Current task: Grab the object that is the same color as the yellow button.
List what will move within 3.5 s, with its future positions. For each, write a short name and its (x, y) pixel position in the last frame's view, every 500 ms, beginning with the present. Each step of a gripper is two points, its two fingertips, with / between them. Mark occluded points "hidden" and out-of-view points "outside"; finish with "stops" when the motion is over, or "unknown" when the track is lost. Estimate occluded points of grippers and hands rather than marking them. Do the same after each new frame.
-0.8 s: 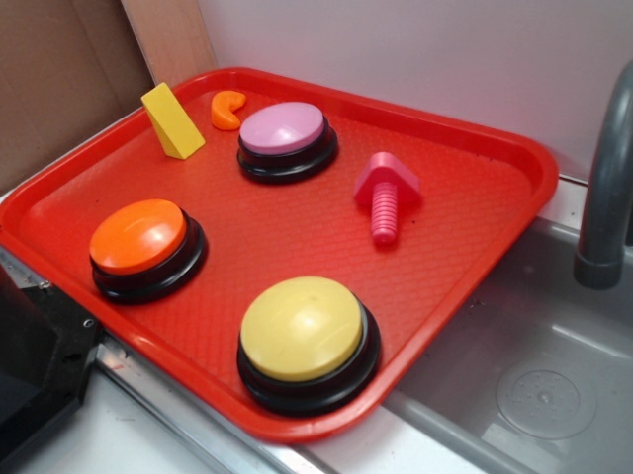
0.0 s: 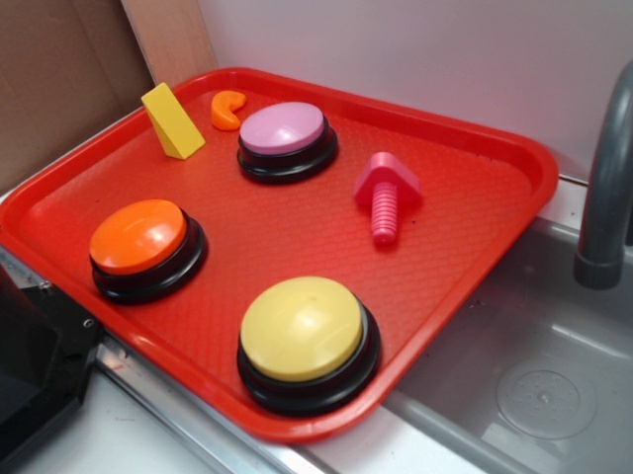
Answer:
yellow triangular block: (174, 124) (174, 124) (174, 124) (174, 124) (174, 125) (172, 127) (167, 123) (165, 83)
robot's right gripper: outside/(74, 1) (81, 32)/(129, 38) (103, 58)/(154, 65) (138, 89)/(190, 95) (160, 121)/(211, 128) (165, 131)/(207, 137) (167, 127)/(195, 130) (168, 83)/(194, 84)

